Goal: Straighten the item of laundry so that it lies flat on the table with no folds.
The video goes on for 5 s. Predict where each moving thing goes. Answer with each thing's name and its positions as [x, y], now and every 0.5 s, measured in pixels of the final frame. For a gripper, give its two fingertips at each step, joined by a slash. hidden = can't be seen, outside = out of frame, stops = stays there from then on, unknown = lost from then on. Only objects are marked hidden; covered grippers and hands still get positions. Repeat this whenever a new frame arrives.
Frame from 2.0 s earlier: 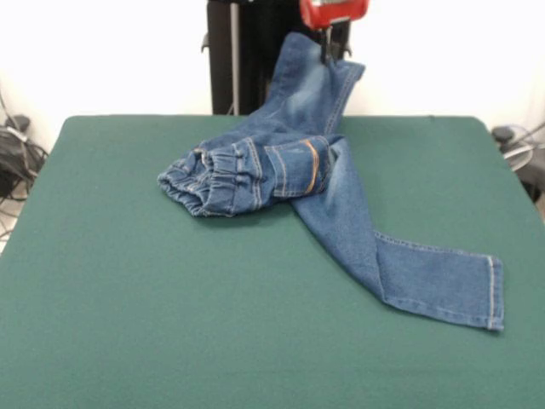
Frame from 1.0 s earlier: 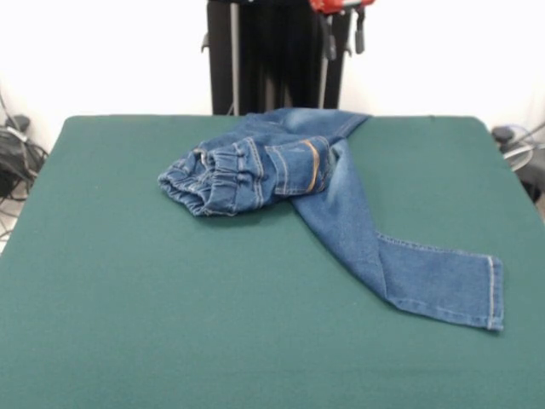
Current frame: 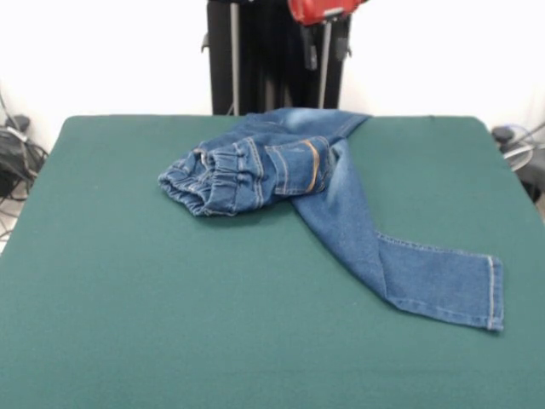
red robot gripper: [312, 69]/[341, 60] [305, 92]/[335, 85] [313, 118]/[341, 108] [292, 108]/[322, 94] [297, 139]/[329, 127] [318, 194]/[347, 176] [291, 209]/[312, 187] [163, 175]/[191, 158] [100, 160]/[128, 146] [135, 161]/[158, 150] [185, 144]/[204, 133]

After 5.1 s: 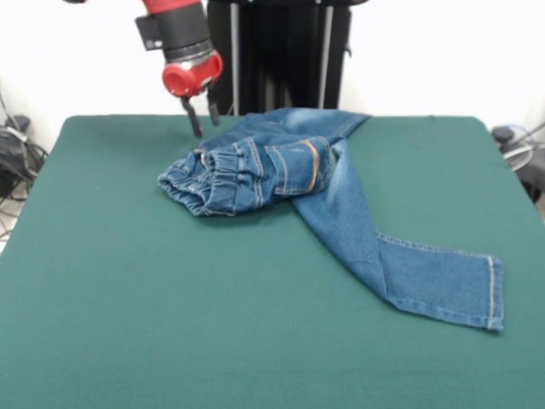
red robot gripper: [198, 136]/[216, 125] [211, 119]/[228, 106] [243, 127]/[258, 112] [270, 135]/[284, 121] [279, 141]/[295, 126] [281, 146]/[296, 128] [286, 155]/[301, 136] [257, 167]/[277, 151] [237, 177]/[260, 161] [226, 185]/[249, 169] [231, 187]/[246, 178]

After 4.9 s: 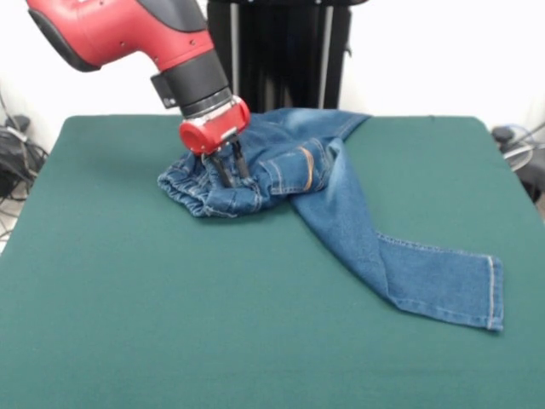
blue denim jeans: [319, 193] [320, 193] [320, 193] [322, 193] [329, 195] [337, 197] [338, 198] [339, 197] [339, 195] [348, 187] [355, 179]
red robot gripper: [229, 187]/[245, 177] [238, 187]/[247, 179] [238, 187]/[247, 179] [247, 188]/[254, 180] [272, 188]/[277, 179] [301, 184]/[306, 175] [304, 182]/[309, 173] [307, 175]/[313, 167] [305, 163]/[312, 155] [330, 126]/[336, 119] [340, 101]/[346, 94]

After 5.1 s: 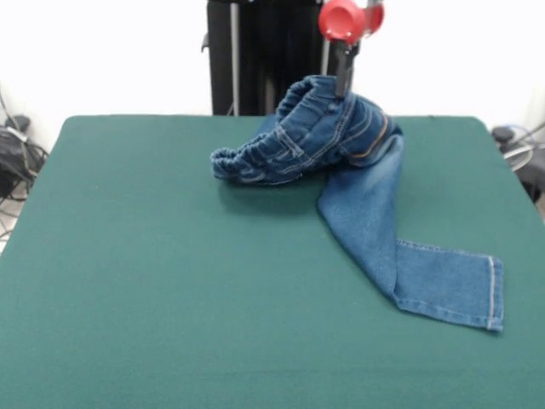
blue denim jeans: [356, 177] [352, 178] [351, 179] [351, 179] [351, 179] [352, 178] [352, 180] [349, 194] [343, 199] [327, 189] [300, 167]
red robot gripper: [341, 97]/[347, 90] [317, 101]/[326, 95] [314, 103]/[324, 96] [313, 102]/[323, 96] [314, 102]/[323, 96] [318, 99]/[327, 93] [321, 102]/[330, 95] [302, 139]/[312, 130] [288, 172]/[298, 161] [249, 152]/[260, 142] [202, 96]/[217, 87]

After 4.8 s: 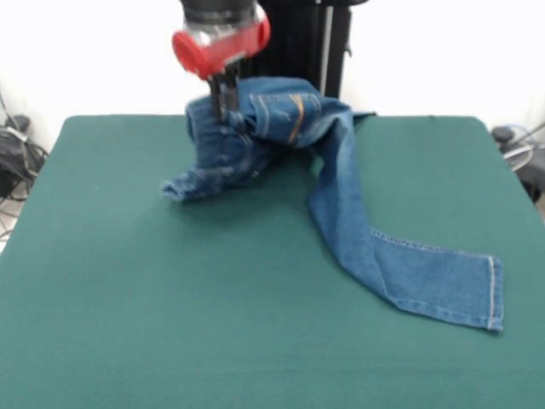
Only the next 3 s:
blue denim jeans: [313, 176] [279, 153] [241, 140] [222, 145] [213, 157] [207, 171] [220, 213]
red robot gripper: [221, 121]/[233, 112] [175, 60]/[192, 49] outside outside outside outside outside

